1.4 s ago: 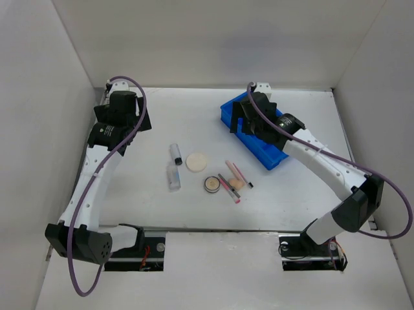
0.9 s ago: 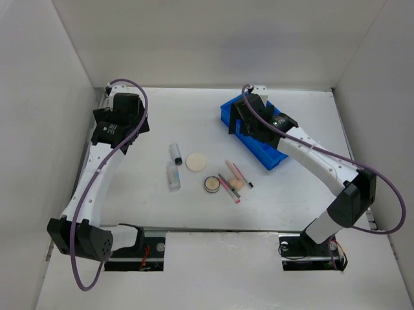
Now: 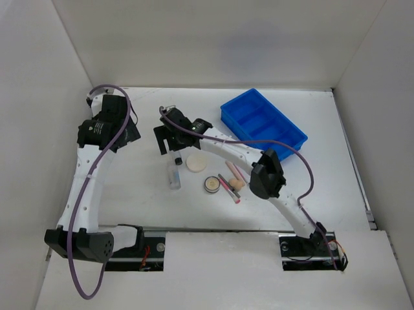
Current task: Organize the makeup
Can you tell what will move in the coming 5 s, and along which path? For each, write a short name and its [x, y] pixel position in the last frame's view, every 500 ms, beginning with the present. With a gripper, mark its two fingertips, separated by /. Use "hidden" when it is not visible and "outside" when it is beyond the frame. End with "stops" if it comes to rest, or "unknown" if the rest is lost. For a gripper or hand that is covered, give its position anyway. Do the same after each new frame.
small clear vial with black cap: [176, 154] [190, 131] [204, 108] [226, 96] [240, 95] [240, 101] [242, 112] stops
round cream powder puff: [197, 162] [197, 162] [197, 162] [197, 162] [197, 162] [197, 162] [197, 162] [197, 162] [197, 162] [195, 158] [209, 145]
robot's right gripper: [162, 150]/[180, 144] [170, 156]/[182, 152] [180, 135]/[187, 134] [240, 76]/[246, 81] [237, 93]/[241, 99] [239, 90]/[245, 99] [234, 95]/[244, 101] [197, 152]/[210, 150] [202, 159]/[213, 157] [203, 161]/[203, 161] [229, 123]/[229, 123]

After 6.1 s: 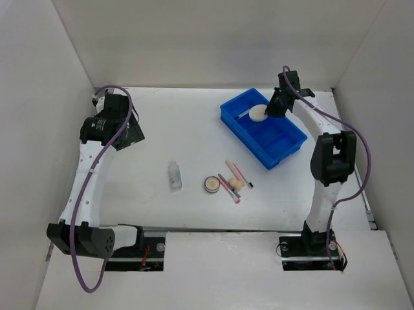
round cream powder puff: [259, 113] [259, 121] stops
clear plastic bottle: [175, 176] [175, 176] [175, 176] [176, 174] [192, 134] [229, 103] [240, 101] [238, 103] [240, 108] stops
robot's left gripper: [107, 150]/[134, 139] [111, 150]/[137, 140] [153, 183]/[176, 175] [169, 178]/[181, 174] [188, 138]/[196, 137] [228, 101]/[235, 101] [238, 92]/[245, 93] [234, 95]/[243, 96] [234, 92]/[248, 95] [192, 89]/[216, 88] [152, 151]/[177, 146]
robot's right gripper: [266, 113]/[268, 114] [262, 110]/[270, 114] [272, 83]/[289, 91] [271, 101]/[289, 109] [273, 102]/[291, 110] [275, 108]/[293, 116] [277, 114]/[295, 123] [275, 117]/[293, 126] [275, 119]/[293, 127] [248, 150]/[265, 152] [229, 181]/[244, 179]

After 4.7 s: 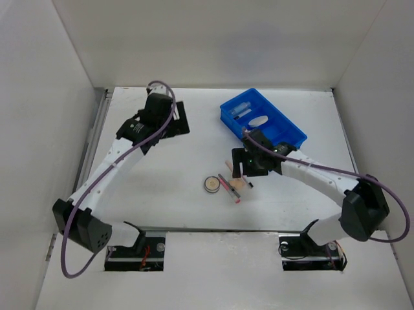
beige makeup sponge: [237, 184] [237, 185] [237, 184] [235, 175] [241, 123] [245, 117] [246, 119] stops
robot's left gripper: [161, 130]/[186, 126] [150, 150]/[175, 146] [149, 149]/[175, 145] [150, 146]/[175, 142] [149, 146]/[176, 142] [158, 156]/[184, 153] [169, 161]/[195, 161] [173, 161]/[199, 162] [199, 173]/[222, 178] [202, 179]/[225, 184] [181, 166]/[206, 166]
robot's right gripper: [234, 175]/[251, 174] [229, 183]/[242, 181] [231, 181]/[242, 180] [235, 178]/[236, 178] [243, 114]/[243, 114] [254, 110]/[259, 112] [254, 103]/[260, 105] [257, 113]/[275, 118] [269, 131]/[287, 137] [266, 145]/[285, 150] [234, 173]/[251, 173]

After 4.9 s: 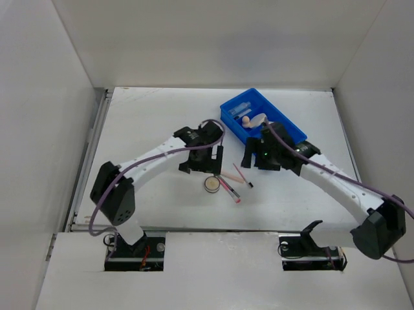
round powder jar: [212, 185] [212, 185] [212, 185] [216, 167] [264, 129] [266, 133] stops
pink blush brush: [229, 191] [229, 191] [229, 191] [229, 191] [229, 191] [229, 191] [229, 191] [228, 191] [224, 187] [230, 164] [270, 141]
robot's left gripper: [190, 172]/[214, 174] [146, 162]/[170, 155] [143, 162]/[167, 154] [141, 162]/[166, 155] [140, 162]/[165, 154] [140, 162]/[165, 155] [140, 159]/[165, 152] [140, 159]/[165, 152] [140, 159]/[165, 152] [138, 159]/[163, 152] [138, 156]/[163, 149]
robot's right gripper: [242, 164]/[260, 166] [207, 190]/[226, 184] [204, 189]/[220, 184] [205, 178]/[219, 174] [259, 127]/[273, 131] [263, 123]/[280, 127] [255, 135]/[258, 135] [220, 189]/[229, 186] [221, 188]/[222, 188] [227, 149]/[228, 149] [276, 134]/[277, 134]

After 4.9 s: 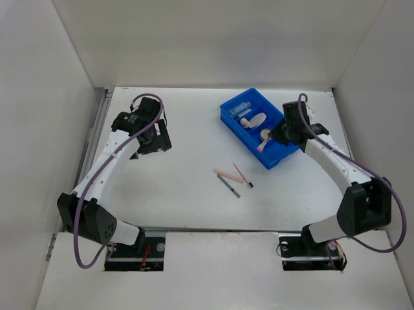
pink blush brush: [267, 140] [278, 143] hidden hidden hidden hidden hidden hidden hidden hidden hidden
grey and black makeup pencil: [229, 186] [229, 186] [229, 186] [229, 186] [228, 187] [245, 146] [271, 130] [281, 131] [282, 134] [280, 139] [277, 144]
peach makeup stick: [228, 176] [228, 176] [228, 176] [228, 176] hidden [237, 163] stops
robot's right gripper: [271, 134]/[271, 135] [281, 131]/[286, 137] [257, 131]/[264, 133] [223, 185]/[232, 181] [227, 184]/[227, 184] [228, 142]/[228, 142] [277, 130]/[277, 130] [285, 130]/[285, 130] [287, 129]/[289, 131] [279, 126]/[283, 130] [242, 165]/[248, 165]

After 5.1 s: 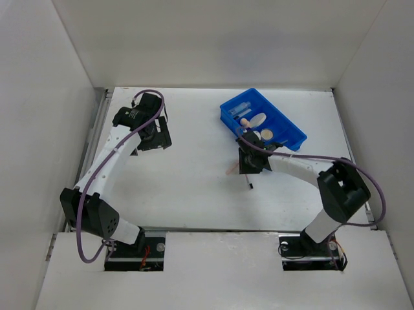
thin pink brush with black tip: [247, 174] [244, 175] [241, 169] [260, 159] [279, 149] [279, 149] hidden hidden hidden [281, 149] [281, 149]
peach makeup stick: [237, 163] [237, 163] [237, 163] [237, 163] [237, 163] [237, 163] [237, 163] [231, 160] [234, 151] [281, 133] [283, 151]
robot's right gripper: [241, 172]/[247, 172] [243, 173]/[244, 173] [240, 163]/[240, 163] [281, 130]/[281, 130] [281, 131]/[286, 136] [236, 143]/[252, 149] [231, 159]/[240, 163] [231, 162]/[235, 164] [226, 147]/[228, 148] [283, 131]/[285, 132] [279, 129]/[295, 141]

